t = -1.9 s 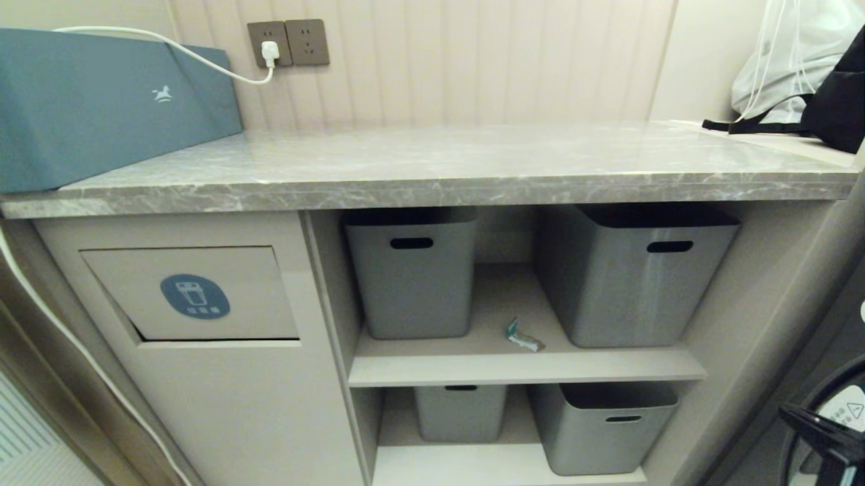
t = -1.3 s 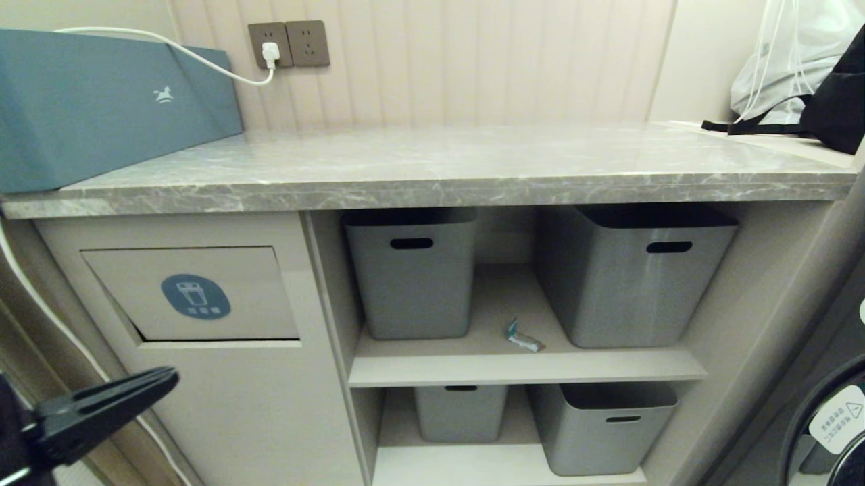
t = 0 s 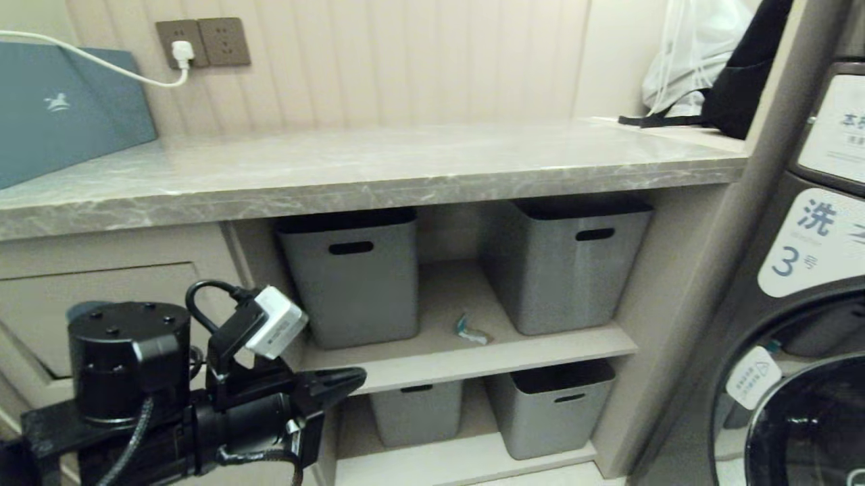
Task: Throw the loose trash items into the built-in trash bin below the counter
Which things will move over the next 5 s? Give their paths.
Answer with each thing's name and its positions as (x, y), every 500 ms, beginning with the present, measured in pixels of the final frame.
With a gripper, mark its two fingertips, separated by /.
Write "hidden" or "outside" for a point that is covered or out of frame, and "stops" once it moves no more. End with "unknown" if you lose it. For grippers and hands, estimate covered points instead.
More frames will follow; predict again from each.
blue and white wrapper: (469, 332) (430, 332) hidden hidden hidden hidden hidden hidden (432, 336) (413, 372) (327, 396)
beige trash bin flap with blue logo: (103, 321) (32, 355) (32, 355) (32, 355) (32, 355) (32, 355) (32, 355) (32, 355) (32, 355) (32, 355) (48, 347)
robot's left gripper: (356, 371)/(358, 372) (382, 345)/(384, 346) (414, 320)/(425, 324) (411, 307)/(443, 316) (403, 311)/(442, 321) (400, 314)/(442, 323) (400, 315)/(440, 322) (418, 319)/(420, 319) (417, 323)/(418, 323) (395, 364)/(397, 364) (292, 379)/(295, 379)

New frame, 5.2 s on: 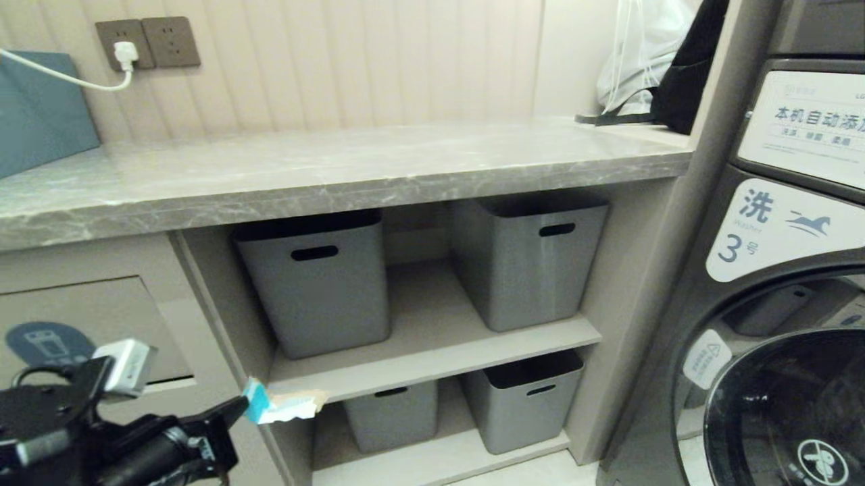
blue and white wrapper: (281, 405) (208, 403) (193, 346) (191, 323) hidden hidden hidden hidden hidden hidden hidden
beige trash bin flap with blue logo: (57, 343) (213, 288) (254, 278) (254, 278) (256, 273) (258, 269) (259, 265) (259, 264) (259, 264) (259, 265) (256, 273)
robot's left gripper: (236, 396)/(238, 396) (157, 408)/(160, 406) (141, 346)/(144, 345) (154, 327)/(155, 326) (221, 302)/(222, 300) (255, 290)/(255, 288) (262, 298)/(265, 287) (262, 302)/(271, 271) (264, 302)/(271, 261) (247, 325)/(255, 277) (185, 336)/(194, 288)

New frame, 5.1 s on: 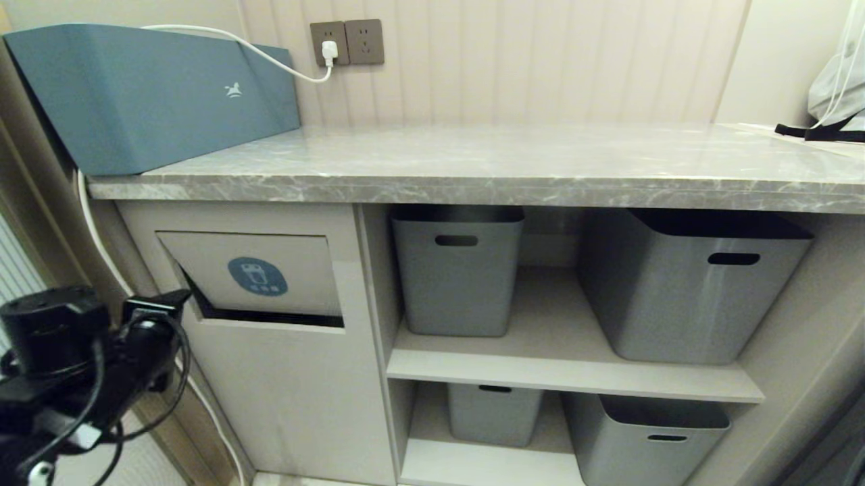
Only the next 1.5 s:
robot's left gripper: (173, 336)/(182, 293) (126, 369)/(128, 368) outside outside

